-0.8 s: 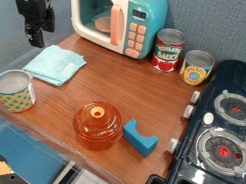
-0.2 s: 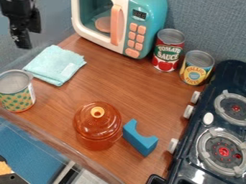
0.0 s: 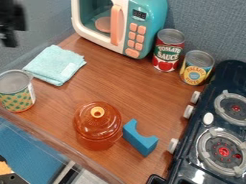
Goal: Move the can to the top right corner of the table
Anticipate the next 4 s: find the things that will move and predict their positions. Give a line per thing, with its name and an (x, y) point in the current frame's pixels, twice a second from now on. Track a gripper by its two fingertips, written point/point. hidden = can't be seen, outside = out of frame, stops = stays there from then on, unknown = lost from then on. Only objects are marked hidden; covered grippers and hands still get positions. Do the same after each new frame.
green and yellow patterned can: (16, 91) (16, 91) (16, 91) (20, 91) (37, 91) (72, 89) (104, 85) (121, 81) (139, 78)
black robot gripper: (10, 46)/(12, 45) outside outside outside (14, 104)/(17, 101) (51, 99)/(53, 97) (83, 92)/(85, 89) (100, 83)/(102, 81) (118, 75)/(120, 73)

